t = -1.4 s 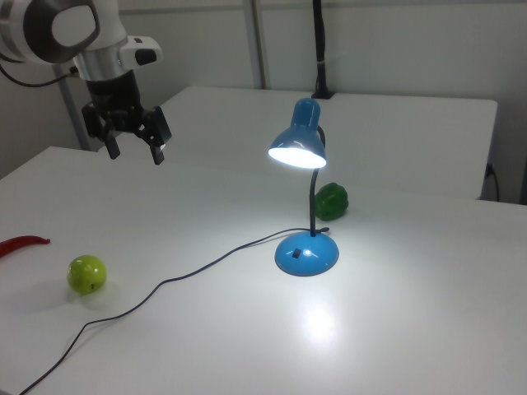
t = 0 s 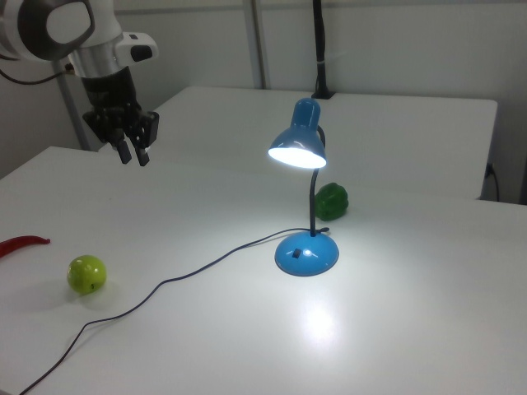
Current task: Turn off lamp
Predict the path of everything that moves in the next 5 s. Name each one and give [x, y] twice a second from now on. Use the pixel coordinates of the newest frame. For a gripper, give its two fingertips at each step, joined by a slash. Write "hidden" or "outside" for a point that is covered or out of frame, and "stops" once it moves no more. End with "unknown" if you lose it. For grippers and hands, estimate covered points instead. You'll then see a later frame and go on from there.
gripper: [146, 164]/[130, 162] [138, 169]/[138, 168] [146, 181]/[146, 181] [180, 208]/[180, 208] [216, 237]/[216, 237] [242, 255]/[242, 255] [268, 257]/[268, 257] [294, 252]/[294, 252] [300, 253]/[300, 252] stops

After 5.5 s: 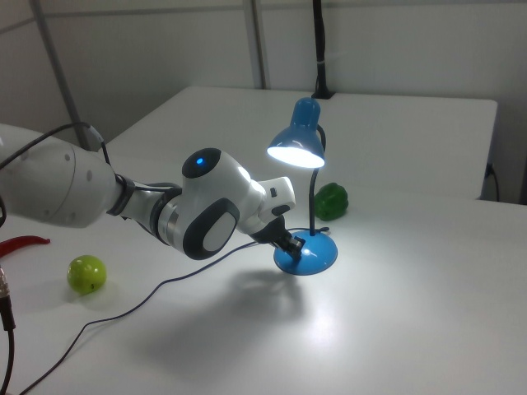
gripper: [298, 256]/[298, 255] [298, 250]/[298, 250] [294, 250]/[294, 250] [293, 250]/[293, 250] [294, 251]/[294, 251] [296, 253]/[296, 252] [297, 258]/[297, 258] [278, 272]/[276, 271] [235, 258]/[204, 245] [173, 191]/[138, 176] [151, 170]/[116, 159]

